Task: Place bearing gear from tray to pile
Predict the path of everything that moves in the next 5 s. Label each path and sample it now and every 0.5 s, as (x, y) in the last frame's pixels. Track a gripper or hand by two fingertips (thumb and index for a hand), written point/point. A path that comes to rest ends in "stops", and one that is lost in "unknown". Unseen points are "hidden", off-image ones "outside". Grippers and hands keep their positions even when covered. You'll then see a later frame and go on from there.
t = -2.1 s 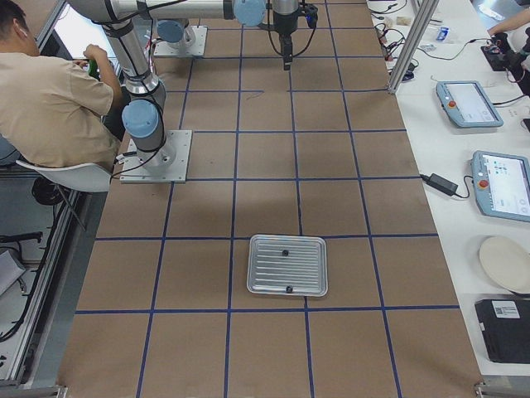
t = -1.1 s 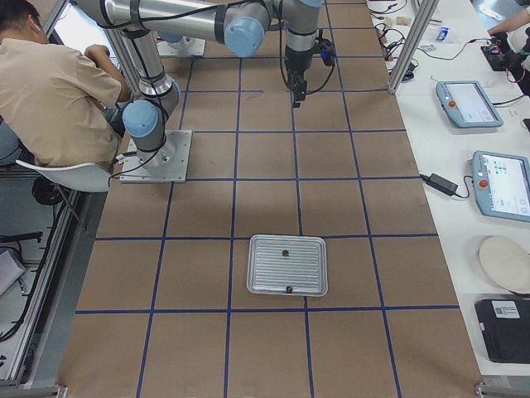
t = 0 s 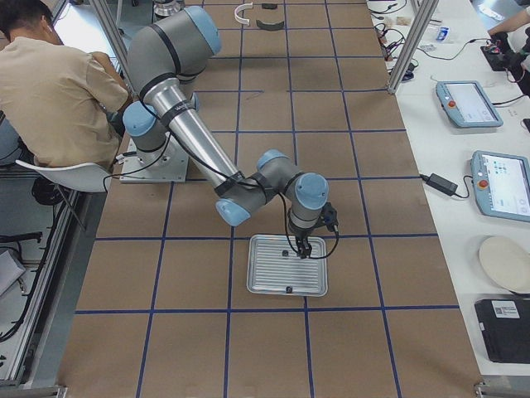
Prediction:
small black bearing gear: (285, 253) hidden hidden hidden hidden hidden (313, 136) (302, 103) (294, 96) (287, 91) (285, 88)
robot's left gripper: outside outside outside outside outside outside outside outside outside outside/(286, 4) (291, 15)/(291, 26)
robot's right gripper: (293, 233)/(300, 257) (287, 243)/(294, 265) (283, 242)/(289, 263) (282, 244)/(286, 260) (284, 249)/(286, 255) (309, 196)/(312, 202) (316, 128)/(317, 132) (291, 88)/(291, 92) (277, 80)/(277, 84) (294, 85)/(295, 98) (312, 125)/(321, 140)

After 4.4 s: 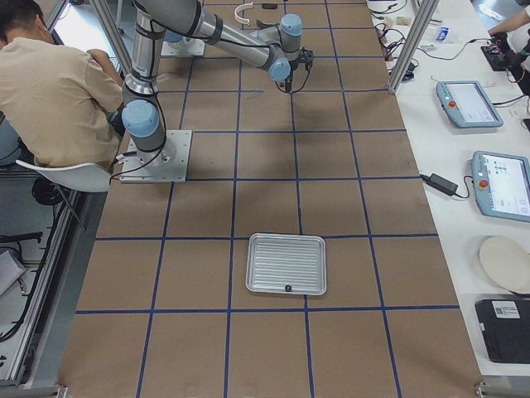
small black bearing gear: (287, 91) (285, 89) (283, 86) (282, 85) (282, 85) (283, 82) (288, 75) (293, 69) hidden hidden hidden
robot's left gripper: outside/(285, 3) (290, 9)/(290, 20) (293, 43)/(293, 55) (292, 67)/(292, 78) (287, 76)/(286, 87) (284, 78)/(283, 87) (284, 82)/(283, 85) (296, 60)/(296, 63) (306, 11)/(306, 13) outside outside
robot's right gripper: (290, 81)/(289, 92) (311, 116)/(319, 131) (303, 169)/(318, 186) (280, 218)/(304, 231) (270, 254)/(295, 263) (276, 272)/(302, 279) (276, 275)/(302, 281) (276, 277)/(302, 281) stops

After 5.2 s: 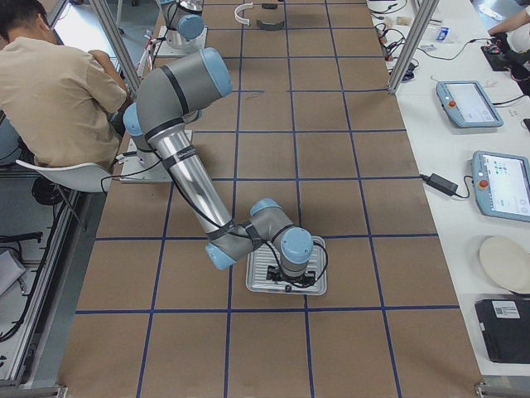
small black bearing gear: (288, 288) (288, 288) (288, 288) (288, 284) (288, 276) (300, 243) (314, 207) (318, 164) (304, 111) (295, 101) (286, 90)
robot's left gripper: outside/(280, 1) (275, 10)/(275, 11) (273, 13)/(273, 14) (272, 14)/(272, 16) (272, 13)/(272, 16) (275, 3)/(275, 10) outside outside outside stops
robot's right gripper: (277, 281)/(302, 285) (279, 284)/(303, 288) (281, 286)/(299, 289) (284, 287)/(291, 289) (284, 274)/(291, 277) (305, 238)/(311, 242) (319, 188)/(323, 193) (317, 140)/(319, 144) (296, 100)/(297, 104) (274, 80)/(274, 84) (280, 72)/(279, 79)

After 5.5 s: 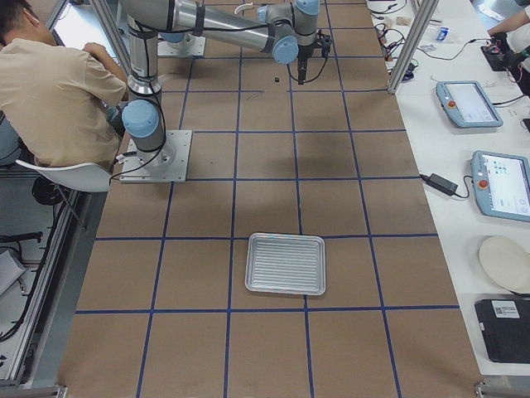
hand on the left: (88, 54)/(83, 50) (88, 54)/(83, 50) (88, 54)/(83, 50) (88, 54)/(83, 49) (89, 53)/(84, 49) (90, 53)/(84, 48) (80, 50)/(72, 42) (70, 46)/(61, 36) (60, 43)/(49, 31) stops
robot's left gripper: outside/(300, 8) (297, 33)/(298, 45) (286, 60)/(287, 72) (280, 68)/(280, 79) (278, 73)/(278, 81) (277, 76)/(277, 82) (283, 70)/(283, 73) (297, 33)/(297, 36) (293, 3)/(293, 6) (282, 0)/(282, 2) (275, 10)/(275, 12)
robot's right gripper: (300, 67)/(299, 83) (292, 65)/(293, 83) (284, 55)/(283, 72) stops

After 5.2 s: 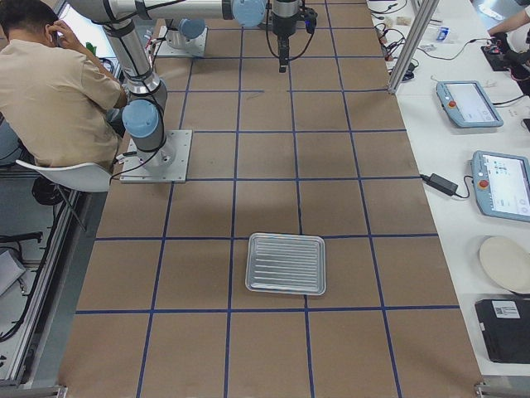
hand on the left: (58, 41)/(46, 29) (59, 41)/(48, 29) (59, 41)/(49, 30) (60, 40)/(51, 29) (60, 40)/(53, 29) (65, 43)/(59, 33) (79, 53)/(74, 47) (81, 53)/(77, 47) outside outside outside
robot's left gripper: (272, 12)/(272, 14) (270, 13)/(270, 15) (270, 12)/(269, 14) (268, 12)/(267, 15) (271, 6)/(270, 13) outside/(281, 0) outside outside outside outside outside

